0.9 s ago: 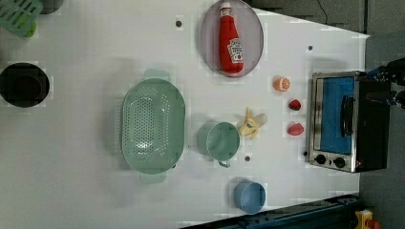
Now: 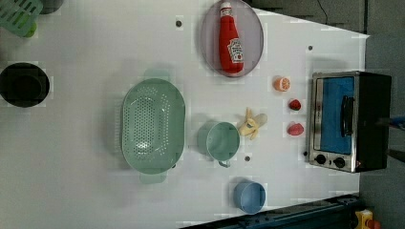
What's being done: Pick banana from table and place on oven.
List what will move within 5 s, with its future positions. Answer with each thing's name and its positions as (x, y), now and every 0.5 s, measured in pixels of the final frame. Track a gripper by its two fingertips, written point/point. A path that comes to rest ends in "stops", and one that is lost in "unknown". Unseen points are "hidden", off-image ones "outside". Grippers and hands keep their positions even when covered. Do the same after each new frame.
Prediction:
peeled toy banana: (252, 124) (252, 124) (252, 124) (250, 125) (247, 126) (244, 127) stops
black robot gripper: (377, 123)/(387, 152) (304, 124)/(317, 148) (263, 120)/(277, 141) (264, 117)/(275, 135) (277, 117)/(285, 131) (289, 117)/(295, 126) (351, 105)/(354, 113) (394, 104)/(395, 111) (389, 118)/(392, 125) (388, 121)/(393, 130) (388, 115)/(401, 127)

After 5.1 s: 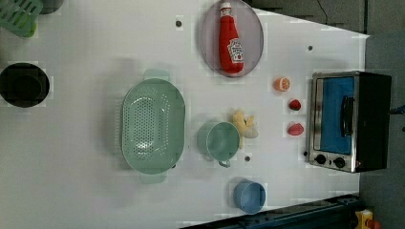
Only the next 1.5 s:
black robot gripper: (388, 112)/(403, 125) (377, 106)/(389, 123) (362, 92)/(374, 116) (372, 94)/(388, 122)

